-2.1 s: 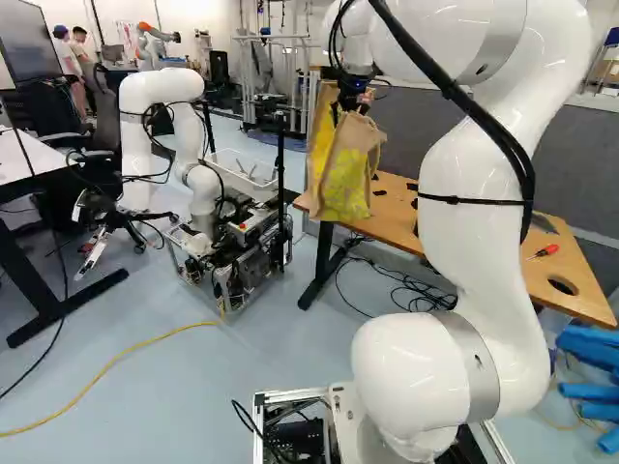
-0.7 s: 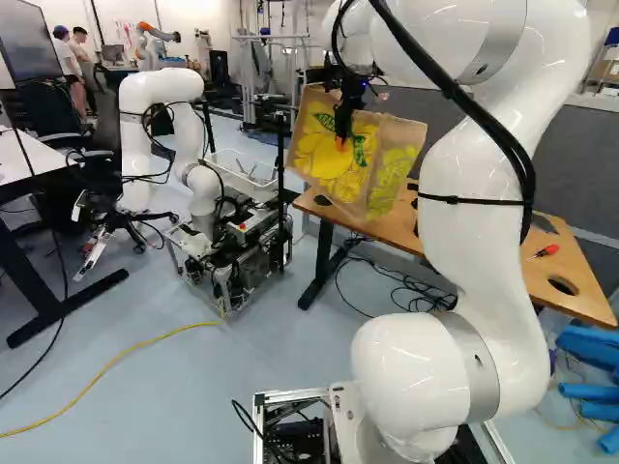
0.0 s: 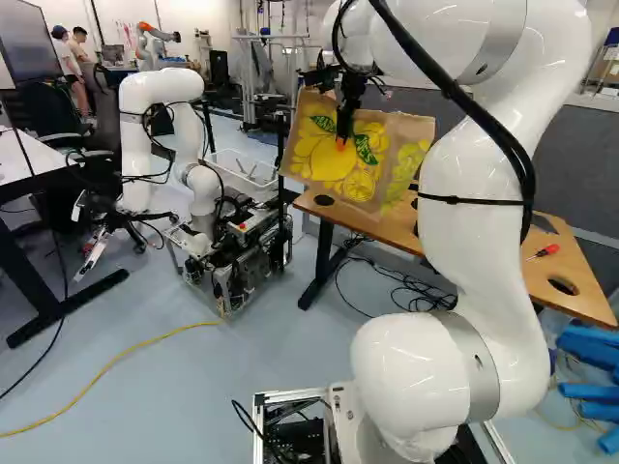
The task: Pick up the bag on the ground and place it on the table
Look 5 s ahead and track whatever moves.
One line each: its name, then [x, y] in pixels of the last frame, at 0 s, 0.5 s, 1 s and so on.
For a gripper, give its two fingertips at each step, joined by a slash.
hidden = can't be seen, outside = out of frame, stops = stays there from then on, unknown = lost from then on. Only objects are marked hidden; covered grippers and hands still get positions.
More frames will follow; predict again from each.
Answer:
lemon-print tote bag: [355, 158] [355, 158] [355, 160] [357, 168] [359, 177] stops
robot's right gripper: [341, 152]/[342, 151] [341, 152]/[342, 151] [341, 154]/[342, 154] [340, 164]/[341, 163] [344, 172]/[345, 172] [346, 176]/[347, 176] [347, 175]/[348, 175] [342, 177]/[353, 170] [339, 171]/[358, 160] [340, 162]/[359, 150] [342, 152]/[361, 140]

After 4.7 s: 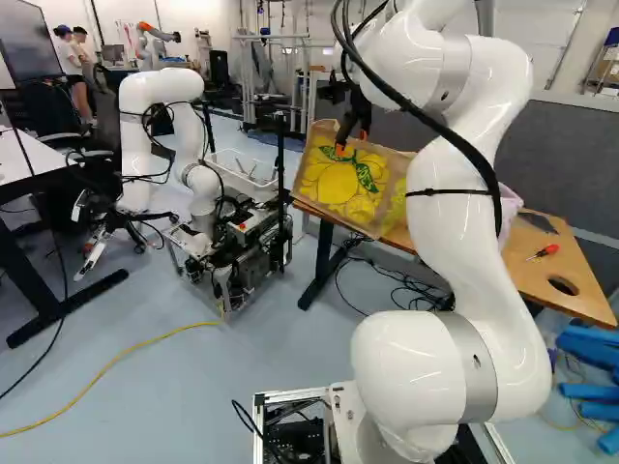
lemon-print tote bag: [360, 181] [360, 181] [360, 181] [361, 178] [363, 173] [366, 167] [370, 162] [375, 157] [379, 153] stops
robot's right gripper: [341, 158]/[360, 146] [342, 148]/[362, 136] [343, 141]/[363, 129] stops

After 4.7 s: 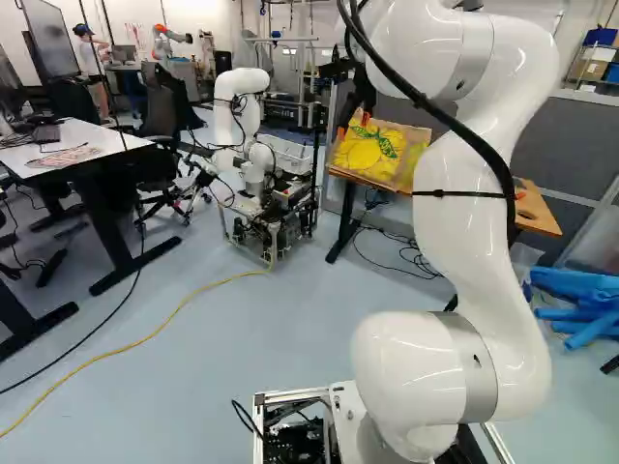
robot's right gripper: [342, 142]/[363, 129] [342, 142]/[363, 129] [340, 145]/[362, 131] [337, 149]/[360, 135] [333, 155]/[359, 141] [328, 164]/[357, 150] [324, 175]/[357, 163] [321, 185]/[357, 177] [320, 195]/[359, 189] [321, 203]/[361, 199] [321, 208]/[362, 206]

